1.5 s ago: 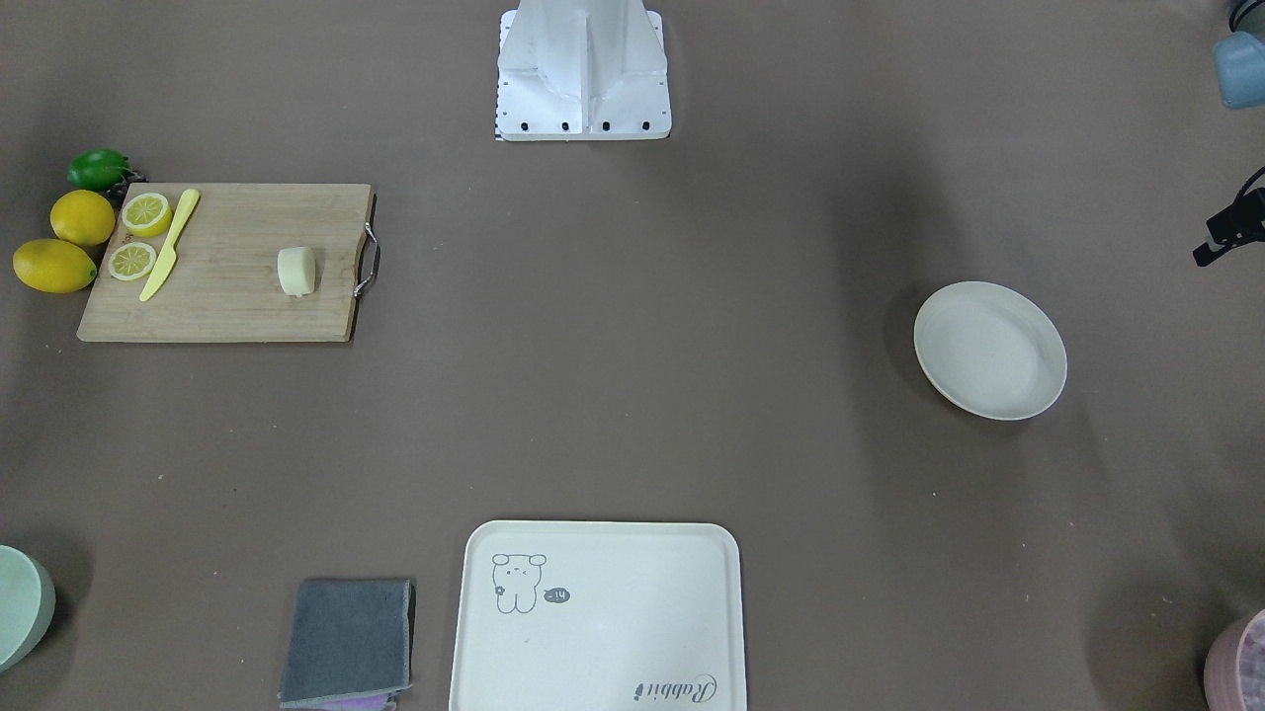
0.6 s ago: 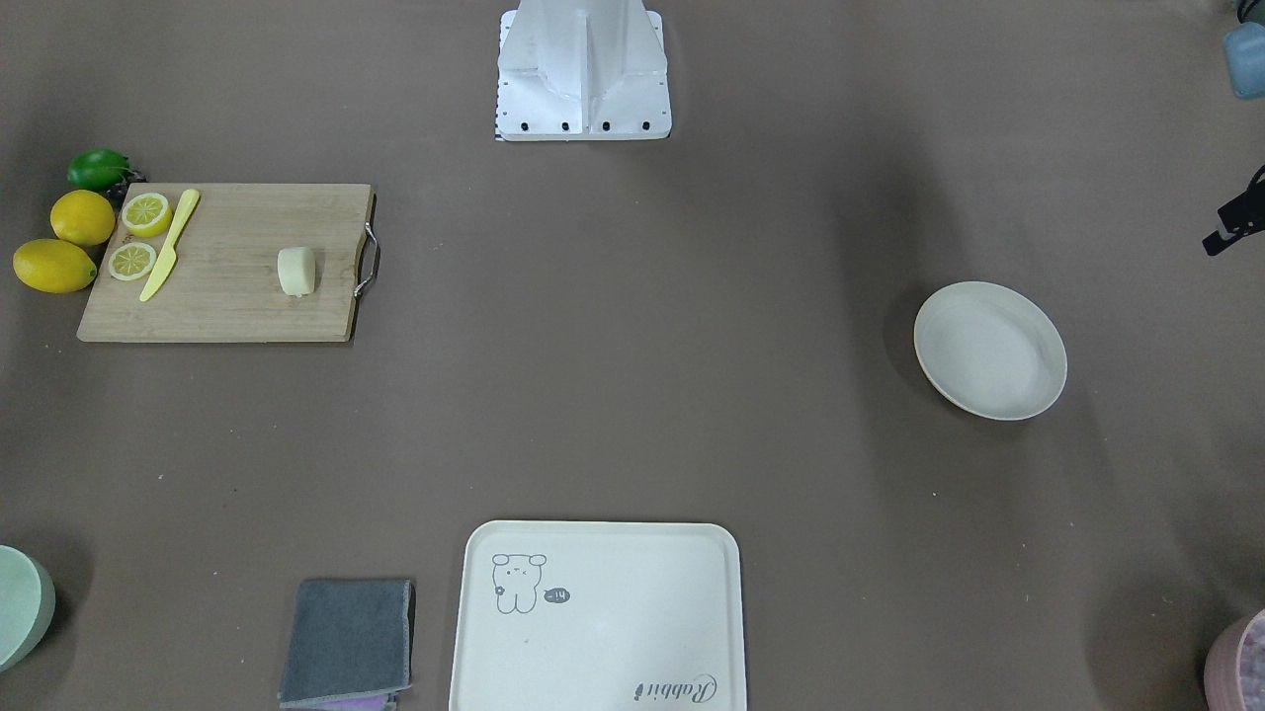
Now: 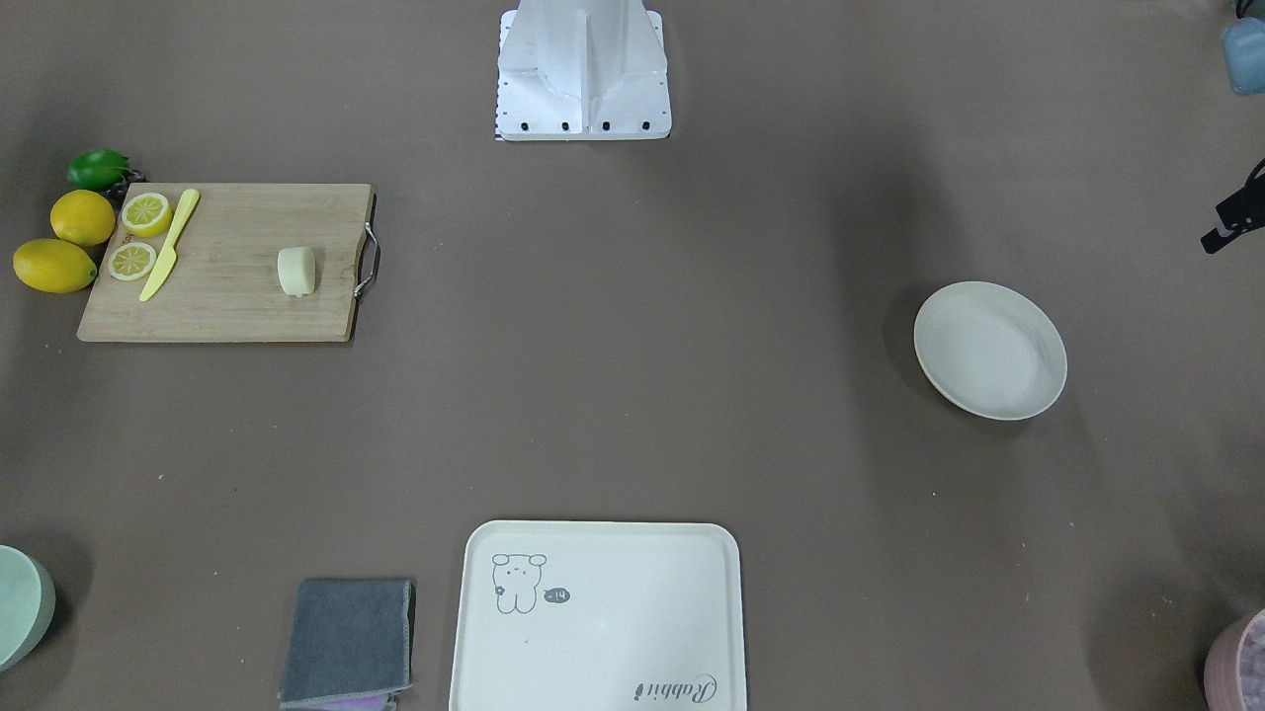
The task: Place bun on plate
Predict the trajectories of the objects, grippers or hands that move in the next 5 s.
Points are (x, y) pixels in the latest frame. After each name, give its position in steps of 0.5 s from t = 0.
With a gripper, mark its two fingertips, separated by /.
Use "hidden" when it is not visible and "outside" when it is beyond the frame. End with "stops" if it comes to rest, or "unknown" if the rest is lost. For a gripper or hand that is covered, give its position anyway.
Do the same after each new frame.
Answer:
round white plate: (990, 350) (990, 350) (990, 350) (990, 350) (990, 350) (990, 349) (988, 349) (987, 348) (875, 349) (740, 347) (614, 332)
robot's left gripper: outside/(1208, 248) outside/(1208, 251) outside/(1198, 251) (1226, 278)/(1156, 264) (1145, 326)/(1081, 314) (1112, 356)/(1060, 347) (1083, 358)/(1038, 351) (1059, 355)/(1045, 353) (1004, 345)/(1001, 344) (803, 336)/(800, 336) (692, 323)/(689, 323)
robot's right gripper: outside outside outside outside outside outside outside outside (4, 261)/outside (200, 237)/(123, 263) (317, 236)/(246, 255)

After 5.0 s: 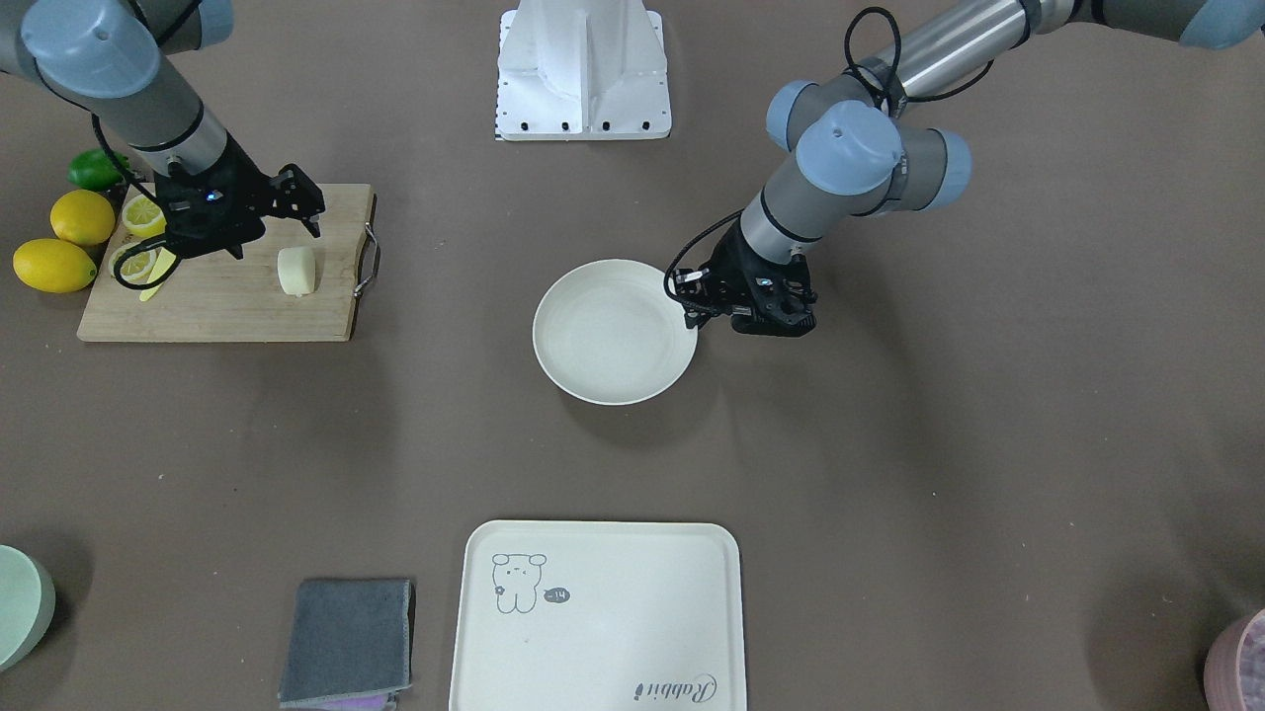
round white plate: (615, 332) (602, 334) (590, 337) (578, 340) stops
small pale bun: (297, 271) (300, 270) (304, 269) (308, 269) (396, 289) (486, 311) (558, 328) (562, 331) stops
robot's left gripper: (695, 322)/(692, 322) (669, 325)/(666, 325) (657, 325)/(653, 325) (674, 326)/(638, 324) (761, 339)/(702, 337) (882, 363)/(822, 364) (942, 345)/(883, 349) (943, 349)/(885, 355) (939, 356)/(881, 362) (936, 357)/(878, 363) (1002, 359)/(939, 350)
robot's right gripper: (314, 235)/(242, 255) (326, 254)/(258, 269) (313, 265)/(270, 275) (310, 267)/(303, 269) (420, 270)/(414, 272) (538, 306)/(532, 307) (562, 332)/(556, 333) (571, 336)/(560, 337) (587, 333)/(558, 337) (603, 322)/(536, 332) (457, 314)/(381, 325)

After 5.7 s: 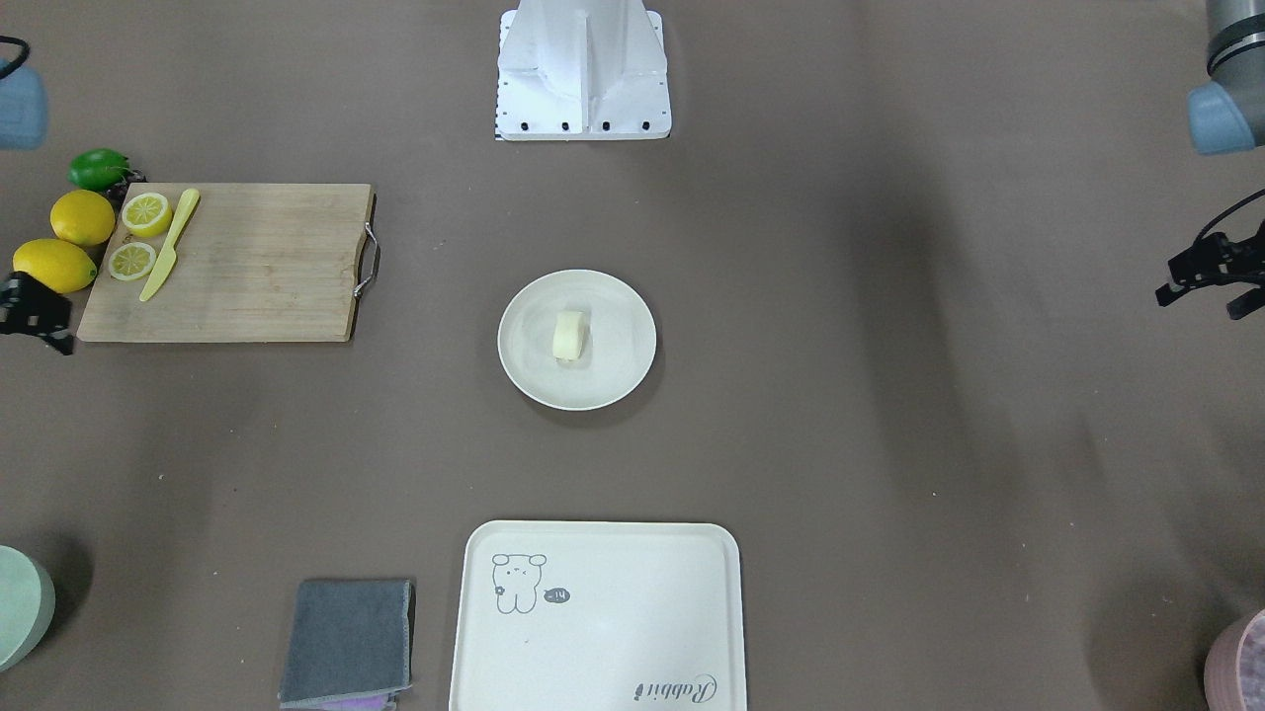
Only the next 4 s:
robot's left gripper: (1227, 314)/(1161, 300) outside outside outside stops
robot's right gripper: (69, 348)/outside outside outside stops

